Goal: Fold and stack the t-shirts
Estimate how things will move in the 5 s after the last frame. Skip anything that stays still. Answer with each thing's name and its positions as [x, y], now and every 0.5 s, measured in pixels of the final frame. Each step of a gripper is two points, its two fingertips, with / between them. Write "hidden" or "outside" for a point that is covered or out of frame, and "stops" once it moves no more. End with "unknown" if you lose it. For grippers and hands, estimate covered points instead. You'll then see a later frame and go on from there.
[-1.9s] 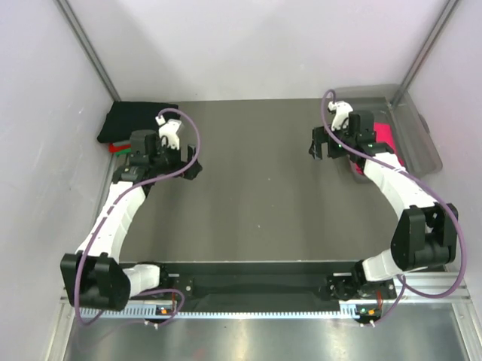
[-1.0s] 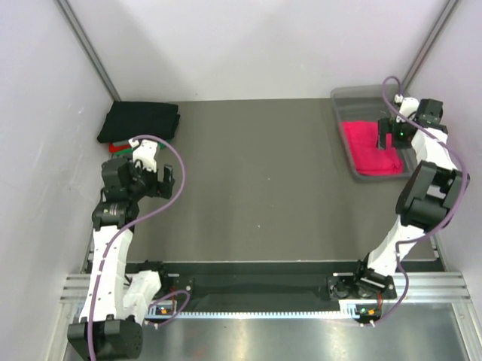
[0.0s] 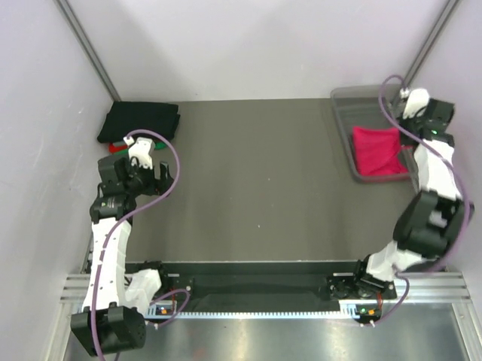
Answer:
pink-red t-shirt: [379, 151] [328, 128] [268, 154] [243, 174] [242, 174] [242, 174] [243, 174] [246, 173] [248, 169] [239, 156] [254, 136]
robot's left gripper: [150, 175]/[173, 179] [152, 175]/[174, 179] [152, 175]/[175, 180] [149, 175]/[170, 179] [112, 181]/[134, 176] [100, 192]/[121, 185] [101, 193]/[123, 187] [102, 192]/[124, 186] [111, 192]/[133, 186] [120, 186]/[141, 183] [131, 180]/[151, 178]
robot's right gripper: [403, 135]/[403, 135] [359, 60]/[359, 60] [308, 82]/[316, 74] [270, 186]/[272, 177] [222, 218]/[220, 210] [191, 217]/[190, 212] [189, 218]/[188, 212] [195, 210]/[195, 210] [212, 156]/[212, 156] [223, 88]/[223, 88] [268, 20]/[268, 20]

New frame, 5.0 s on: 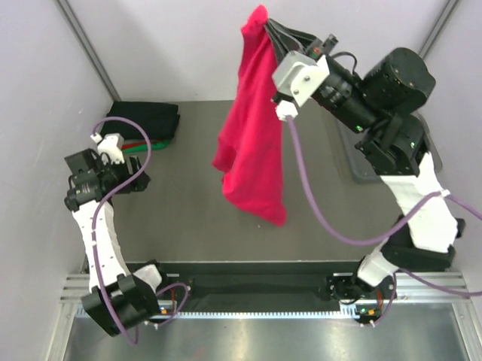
pink-red t-shirt: [254, 135] [285, 189] [295, 204] [297, 204] [298, 203] [299, 203] [280, 185] [254, 165] [250, 175] [252, 187] [252, 187]
robot's left gripper: [131, 180]/[151, 178] [207, 190]/[217, 197] [238, 219]/[241, 228] [247, 238]/[249, 249] [255, 247]/[256, 257] [257, 249]/[257, 249] [233, 192]/[233, 192] [172, 120]/[172, 120] [192, 187]/[192, 187] [195, 210]/[195, 210] [191, 209]/[191, 209]
robot's right gripper: [268, 20]/[268, 20] [312, 125]/[312, 125] [337, 125]/[337, 125] [338, 127]/[338, 127] [344, 129]/[344, 129] [344, 134]/[344, 134] [347, 129]/[347, 129] [349, 89]/[349, 89] [330, 193]/[331, 187] [289, 169]/[290, 164] [271, 169]/[273, 164]

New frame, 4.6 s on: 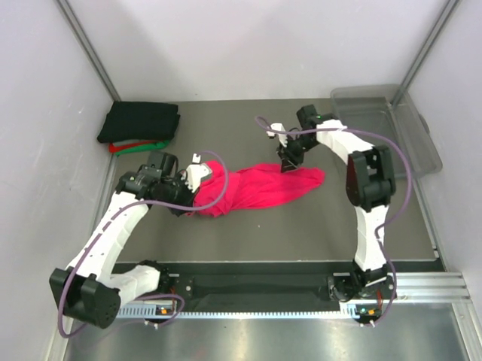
pink-red t-shirt: [252, 187] [252, 187] [255, 182] [256, 171] [257, 174] [259, 184] stops
robot's left gripper: [193, 210]/[193, 210] [191, 208]/[191, 208] [188, 196]/[188, 196] [181, 134]/[181, 134] [184, 142]/[184, 142] [186, 177]/[186, 177] [182, 207]/[182, 207] [183, 207]/[183, 207] [182, 206]/[182, 206] [179, 188]/[179, 188] [177, 188]/[177, 188]
robot's right gripper: [281, 172]/[282, 167] [271, 173]/[272, 168] [274, 161]/[274, 161] [303, 136]/[303, 136] [299, 189]/[299, 184] [260, 157]/[262, 154] [252, 153]/[254, 150] [255, 155]/[257, 152] [267, 147]/[267, 147] [284, 100]/[284, 100] [272, 147]/[277, 141]

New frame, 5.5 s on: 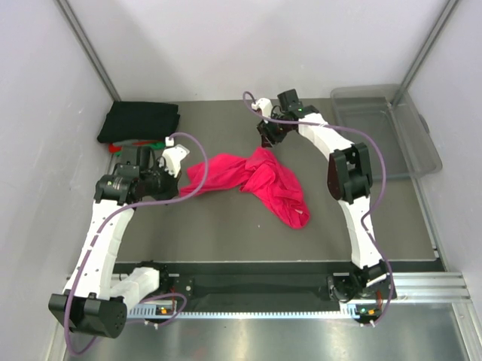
pink-red t-shirt: [258, 183] [258, 183] [258, 183] [268, 169] [286, 138] [286, 160] [294, 201] [253, 219] [253, 207] [248, 192] [247, 175]
robot's left gripper: [178, 193]/[178, 193] [178, 193]/[178, 193] [179, 193]/[179, 193] [179, 149]/[179, 149] [163, 101]/[163, 101] [137, 115]/[137, 115] [90, 126]/[90, 126] [152, 144]/[152, 144] [172, 138]/[172, 138] [170, 122]/[170, 122] [169, 109]/[169, 109]
robot's right gripper: [262, 147]/[267, 140] [259, 153]/[264, 147] [256, 154]/[257, 154] [295, 99]/[295, 99] [383, 74]/[383, 74] [456, 100]/[456, 100] outside [346, 132]/[346, 132] [322, 116]/[322, 116] [310, 111]/[310, 111] [309, 94]/[309, 94]

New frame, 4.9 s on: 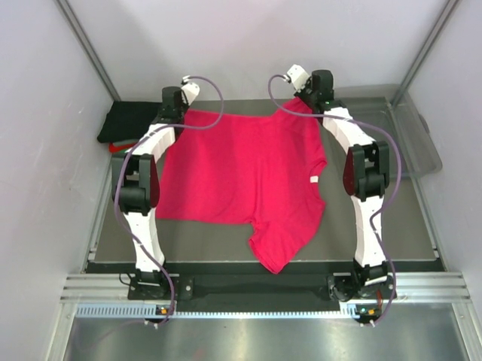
pink-red t-shirt: [247, 174] [246, 181] [246, 186] [246, 188] [246, 193] stops
robot's left gripper: [169, 109]/[169, 109] [172, 124]/[172, 124] [170, 124]/[170, 124] [166, 131]/[166, 131] [167, 138]/[167, 138] [166, 144]/[166, 144] [165, 151]/[165, 151] [161, 154]/[162, 155] [159, 138]/[166, 142] [179, 164]/[181, 165] [178, 159]/[180, 160]
robot's right gripper: [309, 94]/[309, 94] [315, 125]/[315, 125] [317, 125]/[317, 125] [318, 138]/[318, 138] [316, 157]/[316, 157] [315, 164]/[315, 164] [314, 170]/[314, 170] [310, 182]/[310, 180] [305, 177]/[307, 174] [295, 167]/[297, 165] [288, 174]/[289, 172]

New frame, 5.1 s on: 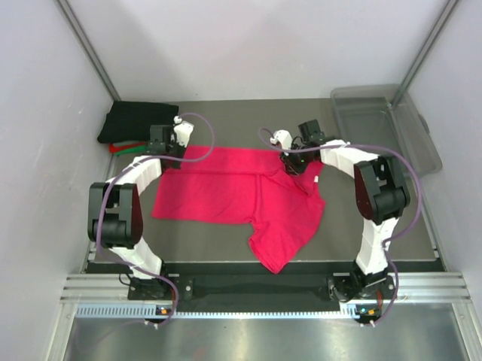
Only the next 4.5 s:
robot's left gripper: [178, 159]/[180, 161] [177, 159]/[180, 161] [179, 158]/[182, 159] [182, 155]/[184, 156] [177, 154]/[177, 154] [173, 156]/[173, 156] [159, 134]/[161, 134] [166, 151]/[168, 152] [168, 155]/[170, 156] [169, 157]/[172, 158]
robot's right gripper: [287, 173]/[287, 171] [269, 193]/[270, 191] [296, 157]/[299, 154] [314, 150]/[317, 148] [320, 155]/[323, 152] [324, 145]/[327, 143] [326, 145]/[331, 141] [322, 150]/[326, 147] [319, 143]/[323, 140] [321, 149]/[326, 146]

